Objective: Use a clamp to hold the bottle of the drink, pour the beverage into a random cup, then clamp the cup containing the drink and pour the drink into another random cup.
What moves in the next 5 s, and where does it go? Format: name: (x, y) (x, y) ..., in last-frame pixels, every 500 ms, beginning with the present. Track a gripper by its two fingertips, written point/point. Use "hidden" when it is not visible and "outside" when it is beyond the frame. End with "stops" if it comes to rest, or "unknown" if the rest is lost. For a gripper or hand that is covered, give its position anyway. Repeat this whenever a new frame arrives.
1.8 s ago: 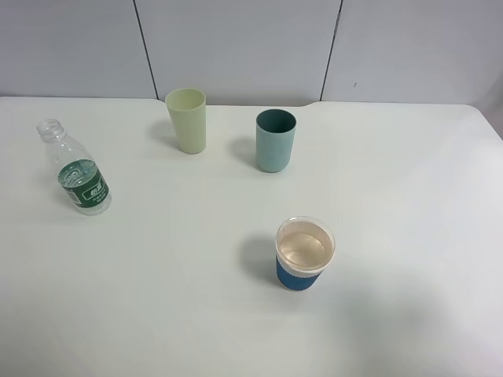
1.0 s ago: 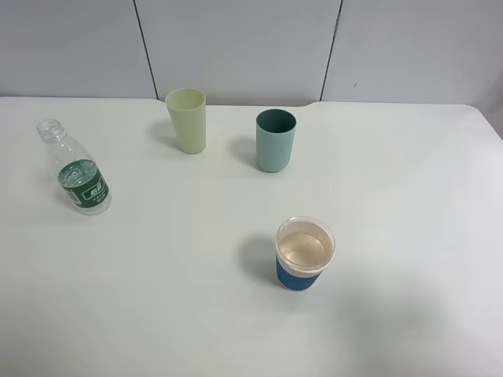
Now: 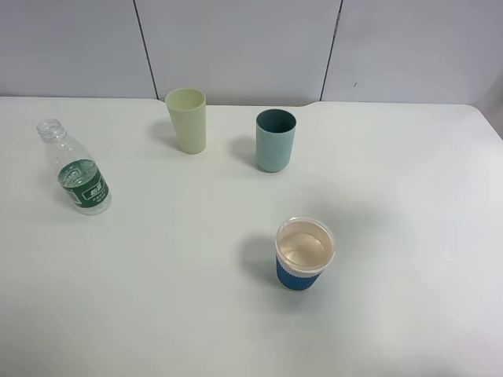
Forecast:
black robot gripper: outside (431, 130)/(451, 115) (377, 148)/(404, 135) (345, 159)/(385, 141) (321, 169)/(362, 139) (299, 192)/(330, 150) (287, 205)/(312, 158) (284, 178)/(319, 139) (288, 119)/(339, 97) (315, 120)/(370, 94) (259, 183)/(309, 143)

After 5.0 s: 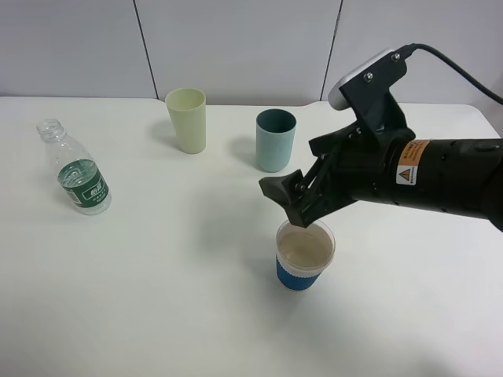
black robot gripper: (259, 183)/(309, 143) (250, 234)/(303, 184) (264, 250)/(317, 200) (276, 260)/(328, 211) (291, 278)/(339, 230) (299, 288)/(349, 242) (304, 290)/(353, 244) (306, 284)/(353, 235) (302, 291)/(348, 242) (295, 295)/(342, 248) (286, 299)/(334, 252)

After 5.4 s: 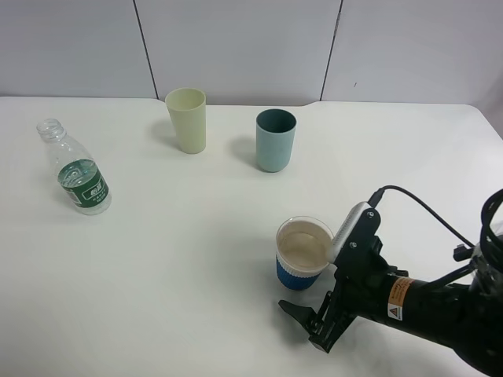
clear cup with blue sleeve: (303, 254) (303, 254) (302, 250) (302, 245) (301, 240) (302, 214) (289, 183) (255, 152) (266, 108) (310, 70) (325, 67)
black robot gripper: (278, 302)/(328, 255) (271, 293)/(322, 248) (270, 282)/(320, 241) (271, 271)/(318, 235) (271, 260)/(317, 228) (270, 232)/(315, 203) (257, 201)/(300, 174) (227, 175)/(267, 147) (240, 124)/(277, 103) (285, 85)/(320, 68) (300, 82)/(334, 65)

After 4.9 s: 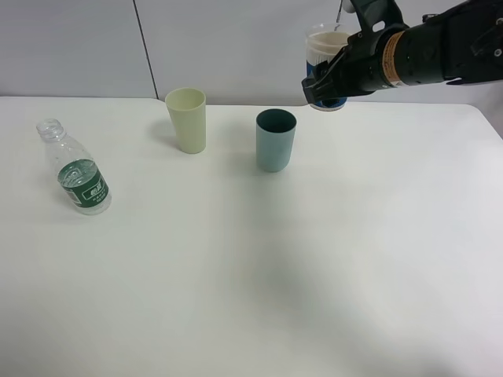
clear cup with blue sleeve: (328, 68) (310, 65) (307, 63) (309, 72) (303, 74) (303, 74) (306, 72) (309, 71) (312, 70) (315, 68) (320, 66)
black robot gripper: (303, 82)/(337, 66) (287, 81)/(319, 61) (288, 81)/(317, 58) (294, 94)/(318, 64) (291, 99)/(313, 65) (294, 102)/(312, 63) (302, 104)/(313, 58) (306, 104)/(314, 56) (310, 103)/(316, 53) (315, 102)/(318, 50) (321, 101)/(321, 48)

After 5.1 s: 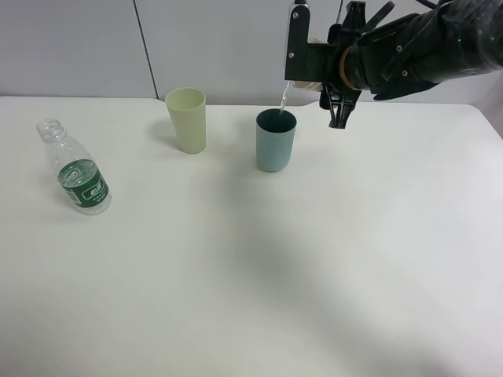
clear cup with blue sleeve: (321, 66) (320, 68) (319, 69) (307, 51) (307, 50) (306, 52) (305, 54) (304, 55) (304, 57) (303, 56) (295, 47)
black robot gripper: (321, 101)/(321, 47) (322, 102)/(320, 49) (322, 104)/(319, 50) (310, 88)/(309, 33) (313, 87)/(308, 32) (316, 88)/(305, 32) (318, 88)/(302, 33) (320, 89)/(299, 33) (324, 88)/(296, 34) (322, 87)/(296, 35) (294, 82)/(301, 30)

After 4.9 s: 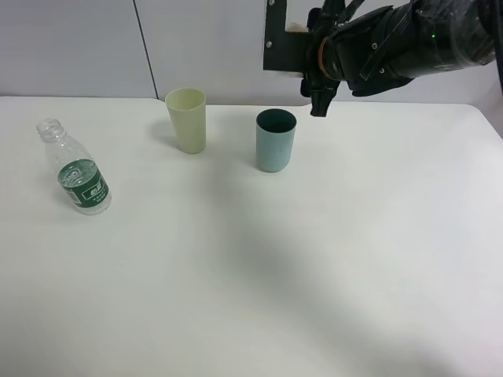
clear cup with blue sleeve: (299, 50) (270, 33) (184, 35) (155, 76) (138, 123) (144, 148) (152, 164) (156, 175) (161, 178) (166, 181) (170, 182)
black robot gripper: (302, 88)/(305, 31) (249, 55)/(280, 25) (159, 54)/(199, 32) (133, 97)/(172, 74) (119, 148)/(156, 123) (126, 173)/(162, 147) (137, 187)/(170, 162) (144, 197)/(176, 170) (146, 201)/(182, 170) (148, 206)/(188, 170) (149, 137)/(191, 105)

